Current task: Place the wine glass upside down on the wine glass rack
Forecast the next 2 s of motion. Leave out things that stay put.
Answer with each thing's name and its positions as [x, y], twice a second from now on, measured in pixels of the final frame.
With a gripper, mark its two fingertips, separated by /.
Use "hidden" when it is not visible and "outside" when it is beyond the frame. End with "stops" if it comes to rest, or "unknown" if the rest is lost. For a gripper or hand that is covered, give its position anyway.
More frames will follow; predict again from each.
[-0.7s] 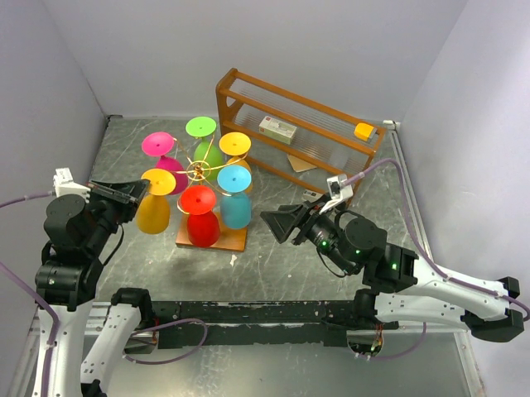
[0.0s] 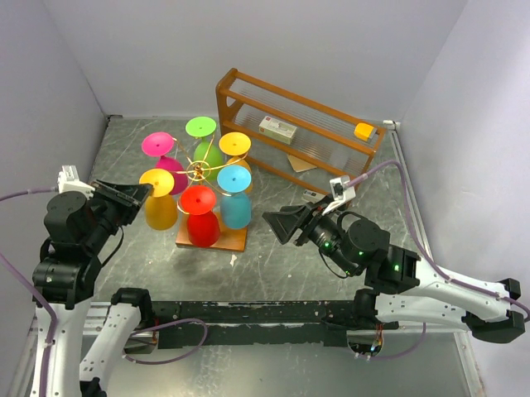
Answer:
robot's left gripper: [149, 188]/[150, 185] [144, 194]/[151, 185] [136, 206]/[150, 191] [101, 213]/[126, 203] [54, 225]/[88, 218]
robot's right gripper: [265, 212]/[281, 207] [265, 212]/[281, 207] [270, 212]/[286, 210] [303, 208]/[328, 210] [336, 196]/[369, 203]

